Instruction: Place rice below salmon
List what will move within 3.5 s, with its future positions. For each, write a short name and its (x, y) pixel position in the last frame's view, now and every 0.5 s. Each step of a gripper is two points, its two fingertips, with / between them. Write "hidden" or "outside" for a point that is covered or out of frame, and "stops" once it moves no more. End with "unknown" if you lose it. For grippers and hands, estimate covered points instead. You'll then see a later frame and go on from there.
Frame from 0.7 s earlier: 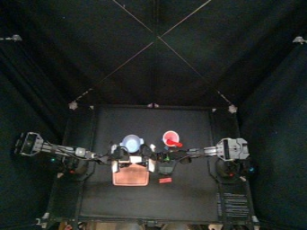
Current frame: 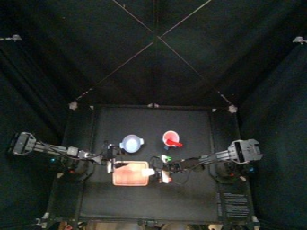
right gripper: (148, 165)/(148, 175) (157, 174)/(157, 185) (160, 176)/(158, 186) (161, 176)/(158, 186) (163, 179)/(161, 190) stops

